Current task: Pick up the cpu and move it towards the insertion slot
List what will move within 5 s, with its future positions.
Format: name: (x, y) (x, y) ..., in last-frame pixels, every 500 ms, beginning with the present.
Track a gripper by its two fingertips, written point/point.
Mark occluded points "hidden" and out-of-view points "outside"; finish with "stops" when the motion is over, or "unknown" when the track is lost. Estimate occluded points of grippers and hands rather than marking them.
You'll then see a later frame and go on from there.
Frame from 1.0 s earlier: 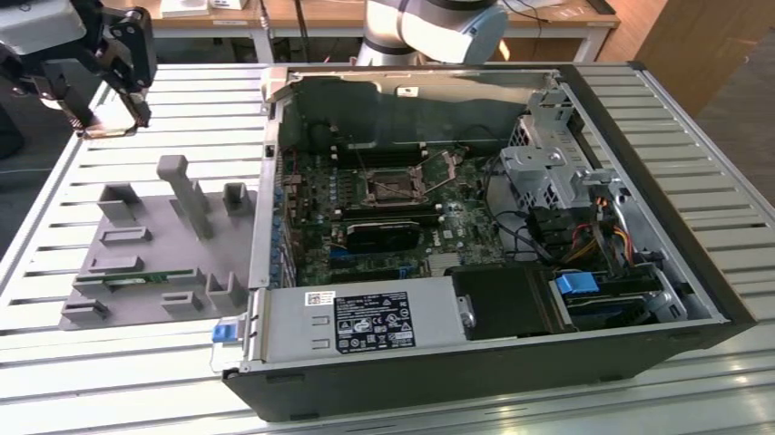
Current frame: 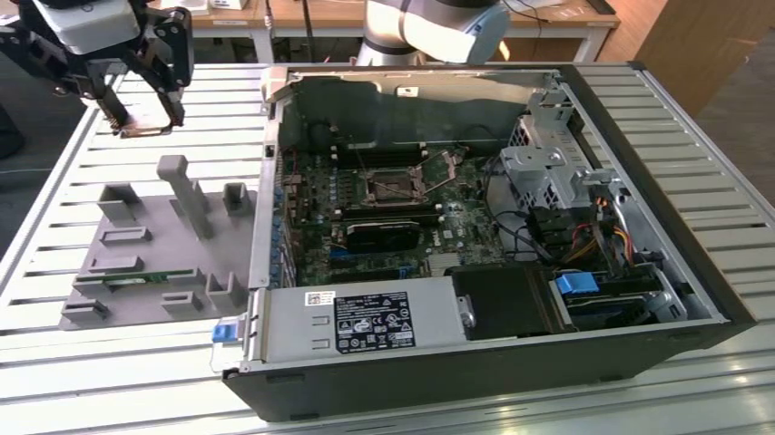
square silver CPU: (143, 120) (163, 119) (185, 119) (204, 118) (223, 117) (241, 116) (259, 116) (277, 115) (296, 114) (314, 114) (333, 113)
black two-finger gripper: (117, 132)/(177, 122) (138, 130)/(196, 122) (159, 130)/(217, 121) (178, 130)/(236, 121) (196, 129)/(254, 121) (214, 128)/(271, 120) (232, 128)/(288, 119) (250, 127)/(305, 118) (268, 126)/(323, 117) (287, 125)/(341, 117) (307, 124)/(360, 116)

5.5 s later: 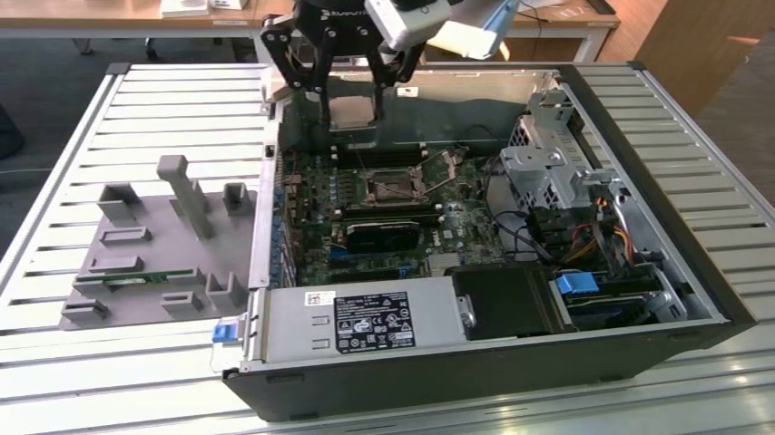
square silver CPU: (351, 112) (369, 112) (390, 112) (411, 111) (418, 109) (420, 106) (419, 102) (418, 97) (416, 93) (413, 90) (410, 89)
black two-finger gripper: (326, 123)/(379, 116) (344, 122)/(397, 116) (365, 121)/(418, 116) (386, 120)/(438, 115) (394, 118)/(445, 114) (397, 113)/(445, 111) (397, 109)/(444, 106) (396, 104)/(442, 101) (394, 100)/(439, 98) (391, 97)/(436, 95) (389, 96)/(433, 93)

